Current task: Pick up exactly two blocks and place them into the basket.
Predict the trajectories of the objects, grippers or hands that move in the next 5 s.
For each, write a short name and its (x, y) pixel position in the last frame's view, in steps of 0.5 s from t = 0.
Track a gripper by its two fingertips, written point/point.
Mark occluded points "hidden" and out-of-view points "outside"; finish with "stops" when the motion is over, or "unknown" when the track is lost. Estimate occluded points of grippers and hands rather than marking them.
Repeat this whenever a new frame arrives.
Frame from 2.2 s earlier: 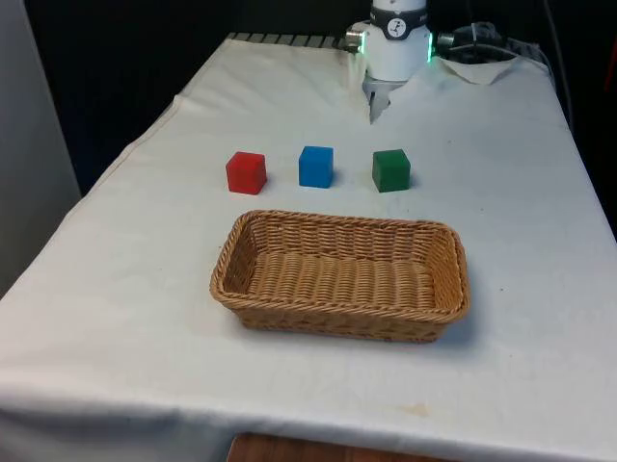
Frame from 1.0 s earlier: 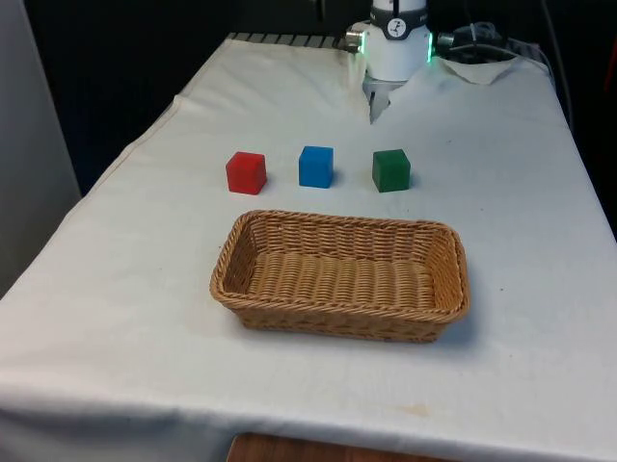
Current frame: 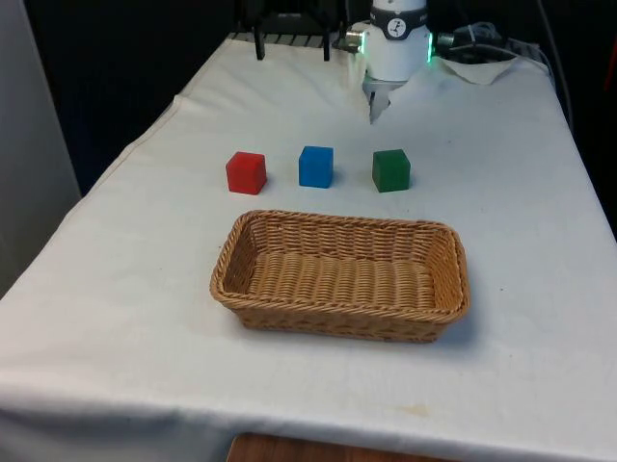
red cube: (246, 173) (246, 173) (246, 173) (246, 173) (246, 173) (246, 173) (246, 173) (240, 173) (235, 167) (235, 144) (243, 136)
black two-finger gripper: (260, 58)/(327, 60) (247, 76)/(310, 82) (240, 96)/(300, 105) (234, 114)/(293, 124) (228, 131)/(285, 143) (223, 148)/(278, 162) (217, 164)/(270, 179) (222, 177)/(259, 186) (218, 172)/(254, 181) (218, 152)/(253, 161) (225, 144)/(261, 153)

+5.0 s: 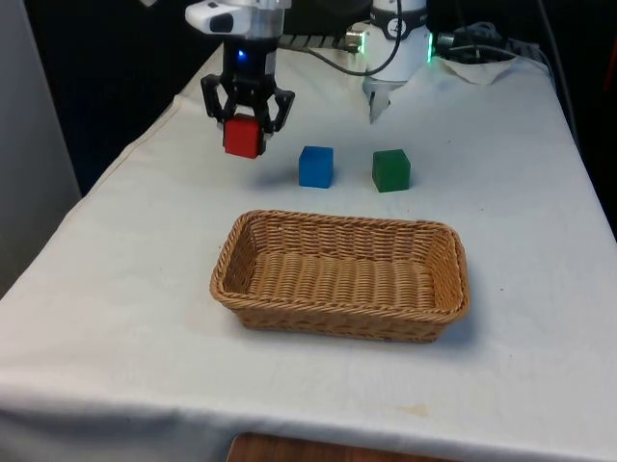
red cube: (243, 136) (258, 134) (274, 127) (290, 119) (316, 118) (326, 142) (347, 173) (368, 215) (379, 255) (377, 275) (376, 275)
black two-finger gripper: (225, 144)/(261, 153) (239, 144)/(277, 151) (254, 139)/(294, 145) (268, 133)/(310, 139) (292, 133)/(337, 139) (300, 156)/(346, 164) (319, 187)/(366, 196) (340, 229)/(388, 236) (351, 263)/(407, 270) (346, 272)/(419, 280) (346, 252)/(425, 259)

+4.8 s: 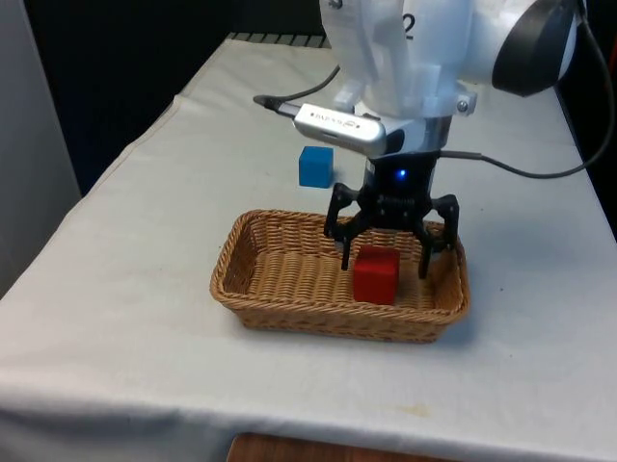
black two-finger gripper: (344, 269)/(422, 277) (348, 226)/(428, 232) (347, 177)/(430, 182) (348, 141)/(430, 144) (344, 130)/(424, 131) (330, 124)/(406, 125) (318, 125)/(391, 126) (309, 125)/(378, 126) (303, 126)/(372, 128) (301, 127)/(370, 130) (291, 128)/(358, 132)

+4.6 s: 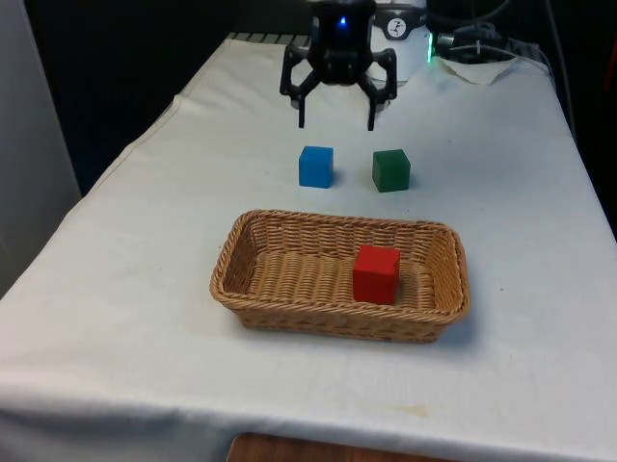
black two-finger gripper: (301, 127)/(370, 130) (288, 129)/(355, 133) (282, 130)/(346, 135) (295, 132)/(357, 135) (299, 133)/(358, 137) (296, 137)/(353, 141) (293, 141)/(350, 147) (291, 151)/(348, 157) (290, 160)/(346, 168) (293, 165)/(338, 171) (295, 165)/(330, 170)

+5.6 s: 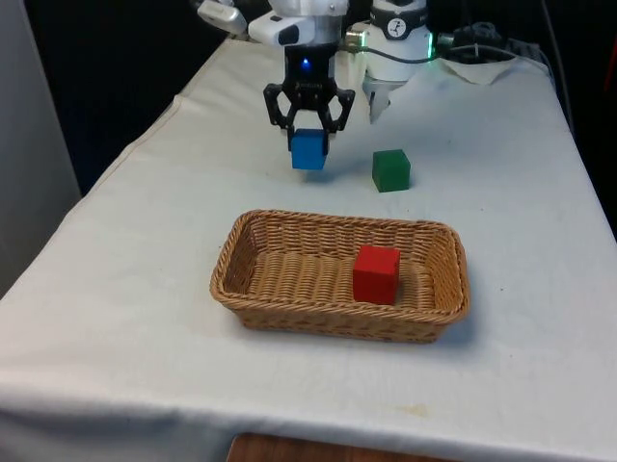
blue cube: (308, 149) (307, 143) (306, 139) (310, 139) (319, 135) (310, 135) (305, 134) (305, 137) (311, 163) (321, 201) (305, 243)
black two-finger gripper: (290, 150)/(326, 154) (287, 144)/(324, 148) (286, 140)/(323, 143) (291, 140)/(329, 142) (299, 136)/(337, 139) (289, 136)/(329, 140) (283, 133)/(326, 138) (282, 136)/(327, 143) (288, 163)/(334, 170) (298, 200)/(343, 208) (281, 242)/(327, 250)

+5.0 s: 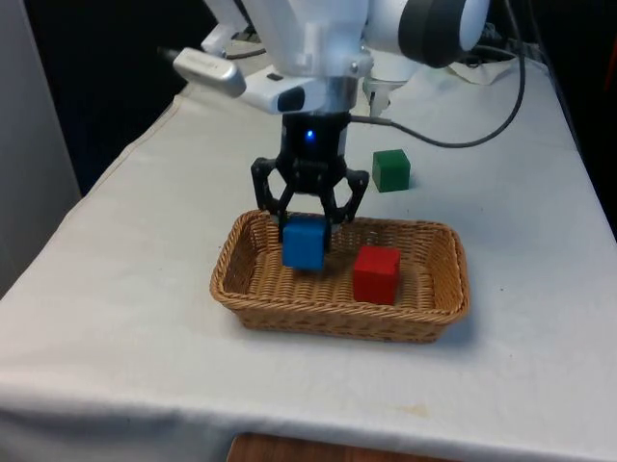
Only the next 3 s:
blue cube: (305, 243) (307, 258) stops
black two-finger gripper: (281, 242)/(327, 250) (279, 245)/(330, 253) (267, 238)/(340, 247) (276, 202)/(351, 210) (296, 163)/(373, 169) (321, 141)/(400, 145) (336, 132)/(415, 134)

